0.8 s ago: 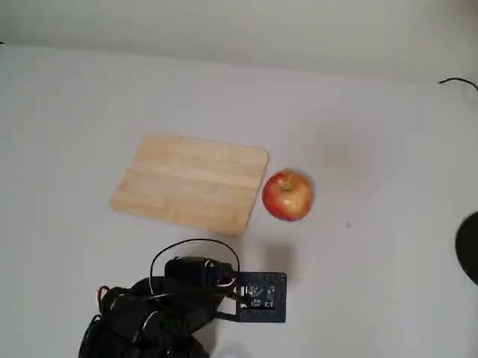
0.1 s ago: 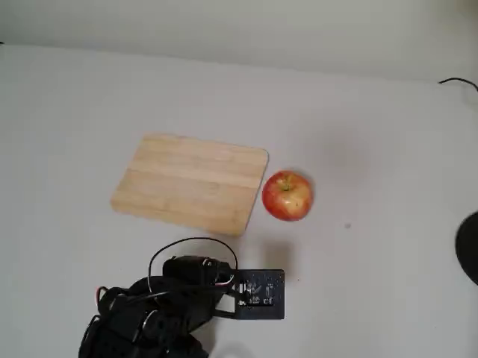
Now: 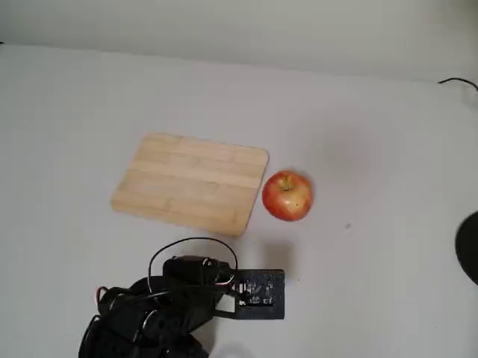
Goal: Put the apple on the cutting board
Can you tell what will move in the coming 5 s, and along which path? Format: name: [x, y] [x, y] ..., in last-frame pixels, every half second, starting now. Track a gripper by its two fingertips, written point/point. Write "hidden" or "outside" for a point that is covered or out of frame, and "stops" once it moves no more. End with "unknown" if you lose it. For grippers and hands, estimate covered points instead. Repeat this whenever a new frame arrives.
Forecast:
red apple: [288, 195] [288, 195] [288, 195] [288, 195] [288, 195] [287, 196] [284, 199] [276, 202] [261, 194] [222, 192] [166, 194]
black robot gripper: [210, 269]/[207, 263] [213, 269]/[210, 263] [234, 205]/[238, 198] [258, 220]/[261, 191] [281, 231]/[281, 186] [295, 230]/[292, 183] [292, 230]/[289, 184] [285, 231]/[282, 185] [272, 222]/[268, 178] [250, 212]/[245, 171] [225, 203]/[215, 163]

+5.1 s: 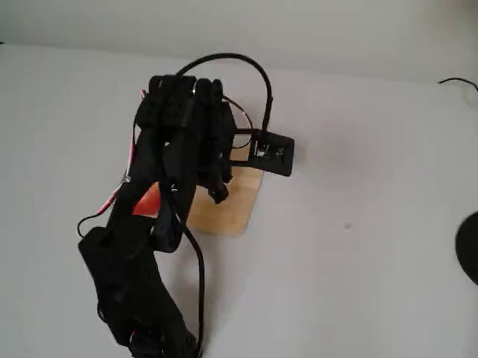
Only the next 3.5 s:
red apple: [155, 195] [158, 235] [160, 275] hidden [161, 286] [165, 260] [171, 218] [178, 176]
black robot gripper: [220, 201]/[209, 161] [196, 207]/[189, 179] [173, 214]/[169, 197] [188, 260]/[186, 253] [204, 274]/[201, 267] [210, 280]/[208, 273] stops

